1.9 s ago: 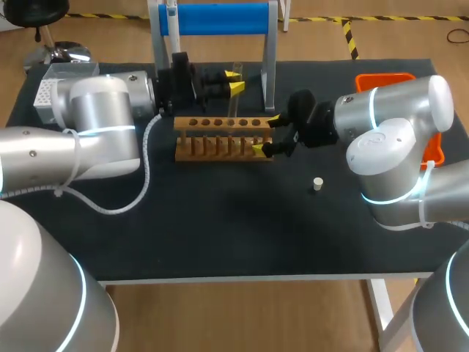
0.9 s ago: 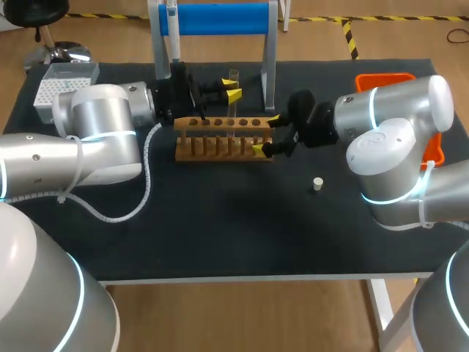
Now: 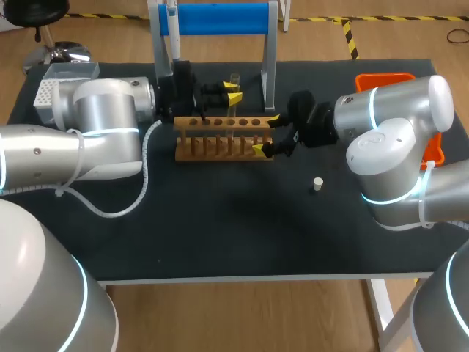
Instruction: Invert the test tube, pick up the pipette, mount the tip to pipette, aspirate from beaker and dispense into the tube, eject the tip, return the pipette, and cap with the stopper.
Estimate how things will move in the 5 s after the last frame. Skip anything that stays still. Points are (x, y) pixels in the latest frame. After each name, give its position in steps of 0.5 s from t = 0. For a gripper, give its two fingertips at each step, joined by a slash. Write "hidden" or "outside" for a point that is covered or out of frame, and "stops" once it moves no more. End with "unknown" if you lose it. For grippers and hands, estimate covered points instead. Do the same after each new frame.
robot's left gripper: (240, 89)/(242, 94) (238, 91)/(240, 96) (235, 92)/(238, 98) (230, 85)/(240, 106) (201, 84)/(213, 105) (185, 82)/(197, 102) (152, 79)/(169, 98) (76, 85)/(103, 97) (36, 95)/(69, 105) stops

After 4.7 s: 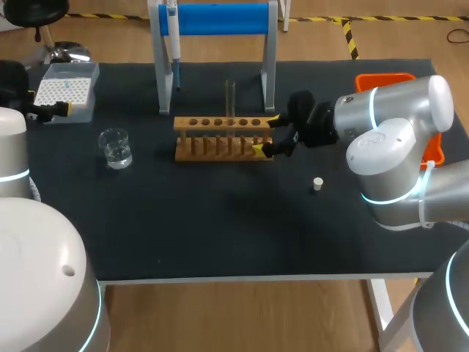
robot's left gripper: (36, 95)/(68, 104) (36, 93)/(68, 99) (42, 85)/(75, 91) (50, 80)/(73, 83) (54, 81)/(72, 82) (57, 81)/(72, 82) (59, 80)/(73, 81) (60, 79)/(72, 80) (60, 79)/(72, 80) (61, 80)/(71, 81) (64, 81)/(70, 81)

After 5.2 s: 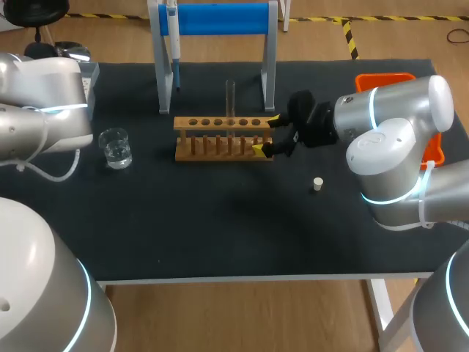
translucent blue pipette tip: hidden hidden hidden hidden hidden (87, 67) (100, 74) (120, 84) (157, 96) (193, 108) (211, 112)
robot's left gripper: (66, 81)/(69, 81) (66, 81)/(68, 81) (64, 75)/(66, 76) (61, 65)/(63, 65) (71, 51)/(74, 52) (90, 58)/(92, 59) (85, 57)/(87, 58) (122, 73)/(124, 76) (168, 106)/(169, 108) (204, 102)/(205, 104) (221, 101)/(221, 103)

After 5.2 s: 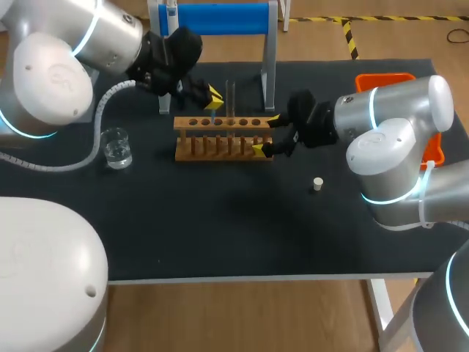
robot's right gripper: (253, 149)/(266, 126) (253, 149)/(266, 126) (257, 153)/(268, 127) (268, 160)/(270, 128) (260, 145)/(257, 115) (238, 133)/(234, 111) (221, 132)/(217, 111) (213, 129)/(210, 110) (205, 122)/(202, 107) (198, 119)/(196, 107) (198, 116)/(197, 114)

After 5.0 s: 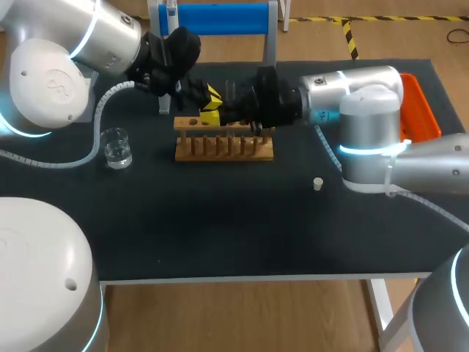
translucent blue pipette tip: (212, 111) (257, 126) (302, 142) (347, 158) (352, 161) stops
robot's left gripper: (220, 101)/(220, 103) (217, 91)/(224, 115) (217, 88)/(225, 118) (217, 88)/(225, 118) (217, 88)/(225, 118) (217, 88)/(225, 118) (150, 70)/(170, 90) (117, 64)/(148, 76) (120, 55)/(156, 61) (128, 51)/(165, 55) (138, 42)/(175, 45)
robot's right gripper: (198, 116)/(197, 114) (220, 124)/(220, 122) (280, 141)/(280, 139) (329, 164)/(329, 162) (337, 169)/(336, 167) stops

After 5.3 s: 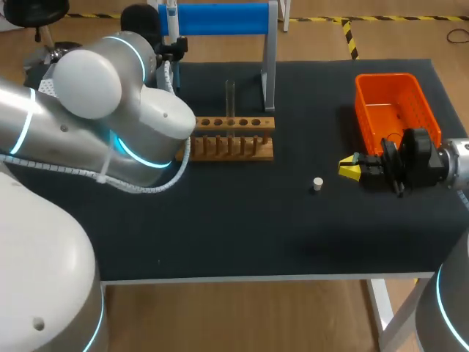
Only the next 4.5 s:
robot's left gripper: (144, 37)/(180, 39) (155, 30)/(180, 32) (165, 24)/(180, 25) (163, 20)/(184, 22) (164, 18)/(181, 20) (164, 18)/(180, 20) (164, 19)/(180, 20) (161, 19)/(182, 21) (165, 21)/(179, 22) (167, 19)/(177, 20)

